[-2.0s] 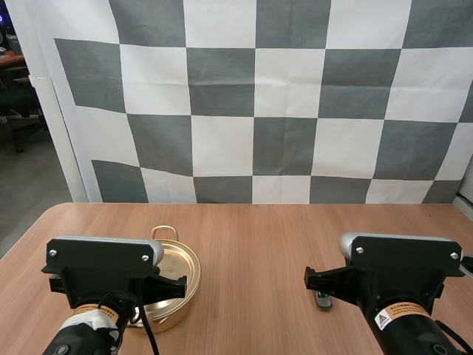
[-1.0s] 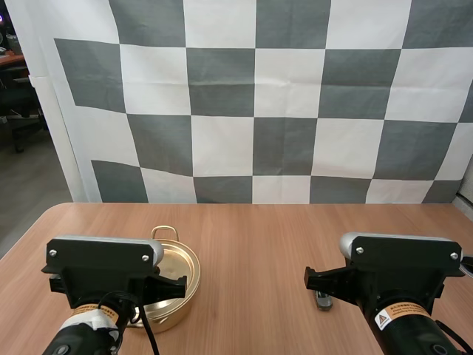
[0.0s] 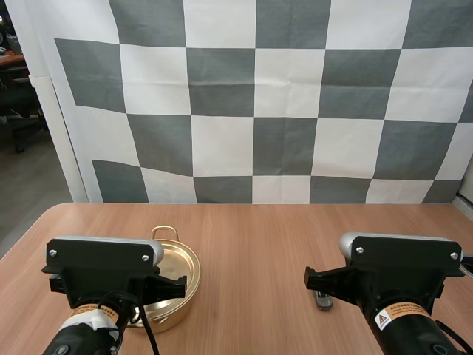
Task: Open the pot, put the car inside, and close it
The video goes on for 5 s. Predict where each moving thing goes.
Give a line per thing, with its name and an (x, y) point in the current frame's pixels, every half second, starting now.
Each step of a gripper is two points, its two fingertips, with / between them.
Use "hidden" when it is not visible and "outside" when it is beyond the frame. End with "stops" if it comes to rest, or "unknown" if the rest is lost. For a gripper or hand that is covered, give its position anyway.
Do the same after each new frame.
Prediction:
robot's left gripper: (141, 252)/(141, 252) (141, 252)/(141, 252) (141, 252)/(141, 252) (140, 246)/(140, 246) (116, 157)/(116, 157) (107, 85)/(107, 85) (114, 55)/(114, 55) (110, 97)/(110, 97) (127, 189)/(127, 189) (102, 183)/(139, 200) (141, 215)/(181, 230)
robot's right gripper: (352, 250)/(352, 250) (352, 250)/(352, 250) (349, 250)/(349, 250) (350, 248)/(350, 248) (381, 161)/(381, 161) (372, 193)/(372, 193) (353, 181)/(353, 181) (337, 158)/(338, 158) (352, 85)/(352, 85) stops

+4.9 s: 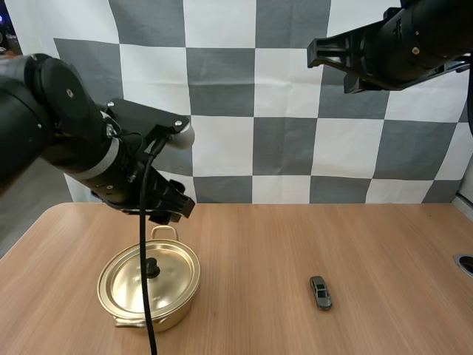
gold pot lid with black knob: (149, 279) (149, 279) (149, 279) (149, 279) (149, 278) (149, 278) (147, 243) (134, 127) (100, 71) stops
robot's left gripper: (137, 197)/(177, 214) (135, 270)/(173, 287) (132, 254)/(168, 270) (137, 259)/(172, 273) (139, 262)/(173, 276) (146, 270)/(160, 275) (146, 241)/(159, 246) (134, 126)/(152, 131) (86, 54)/(112, 65) stops
robot's right gripper: (351, 85)/(351, 85) (351, 85)/(351, 85) (351, 85)/(351, 85) (351, 85)/(351, 85) (351, 85)/(351, 85) (351, 85)/(351, 85) (351, 85)/(351, 85) (358, 93)/(358, 93) (330, 170)/(347, 168) (319, 173)/(363, 167) (310, 232)/(350, 221)

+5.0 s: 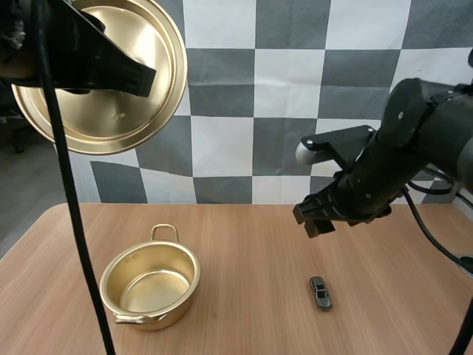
gold pot lid with black knob: (100, 71) (100, 71) (100, 71) (100, 71) (100, 71) (100, 71) (93, 69) (83, 65) (49, 61) (0, 58) (0, 61)
gray toy car: (321, 293) (321, 293) (321, 293) (321, 293) (321, 293) (321, 293) (316, 275) (308, 244) (275, 214) (227, 183) (169, 229)
robot's left gripper: (87, 54)/(113, 65) (87, 54)/(113, 65) (87, 54)/(113, 65) (87, 54)/(113, 65) (87, 54)/(113, 65) (87, 54)/(113, 65) (87, 54)/(113, 65) (81, 51)/(108, 62) outside/(21, 40) outside outside
robot's right gripper: (310, 232)/(350, 221) (313, 250)/(351, 238) (307, 275)/(343, 266) (304, 288)/(338, 280) (304, 299)/(336, 290) (306, 301)/(337, 291) (314, 302)/(331, 296) (308, 283)/(322, 278) (273, 158)/(287, 154) (217, 181)/(229, 176) (160, 231)/(171, 224)

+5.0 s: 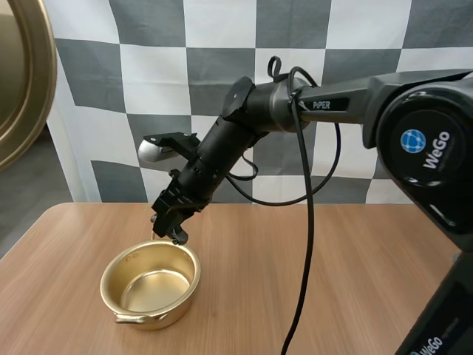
gold pot lid with black knob: (0, 61) (0, 62) (0, 62) (0, 62) (0, 62) (0, 62) (0, 62) (0, 62) (0, 62) (0, 97) (67, 175)
gray toy car: (169, 229) (160, 253) (155, 262) (150, 270) (144, 279) (140, 290) (135, 301) stops
robot's left gripper: outside outside outside outside outside outside outside outside outside outside (50, 164)/(75, 174)
robot's right gripper: (160, 231)/(171, 224) (149, 256)/(160, 249) (144, 283)/(154, 275) (137, 275)/(147, 268) (132, 283)/(142, 275) (130, 289)/(140, 281) (135, 290)/(146, 282) (129, 291)/(148, 277) (130, 276)/(152, 257) (158, 220)/(181, 199) (252, 130)/(285, 116)

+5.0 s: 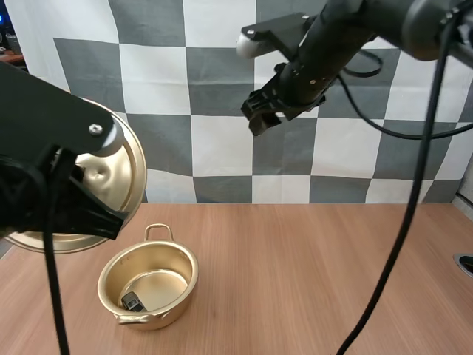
gold pot lid with black knob: (67, 175) (117, 220) (129, 240) (140, 260) (151, 267) (154, 270) (150, 269) (147, 271) (148, 275) stops
robot's left gripper: (50, 164)/(75, 174) (114, 206)/(130, 214) (132, 228)/(146, 235) (137, 246)/(149, 254) (152, 254)/(164, 261) (152, 253)/(165, 260) (148, 253)/(160, 260) (146, 255)/(158, 262) (146, 257)/(158, 264) (147, 261)/(160, 267) (138, 253)/(169, 271)
robot's right gripper: (252, 130)/(285, 116) (305, 56)/(357, 34) (346, 13)/outside (354, 7)/outside stops

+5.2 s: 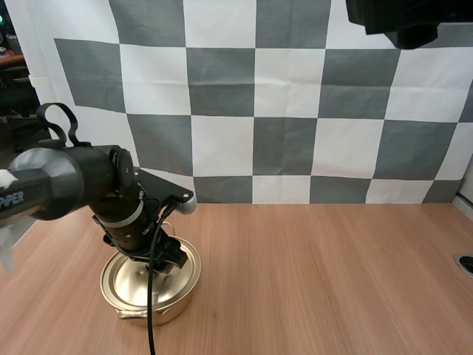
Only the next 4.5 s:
robot's left gripper: (137, 249)/(169, 267) (132, 216)/(162, 235) (91, 62)/(91, 62) (3, 4)/(3, 4) (60, 92)/(60, 92) (109, 172)/(109, 172) (136, 233)/(136, 233) (139, 251)/(139, 251) stops
robot's right gripper: (351, 5)/outside (349, 5)/outside (408, 3)/outside (403, 100)/(403, 100) (365, 155)/(365, 155) (341, 225)/(341, 225) (339, 248)/(340, 248) (338, 251)/(338, 251) stops

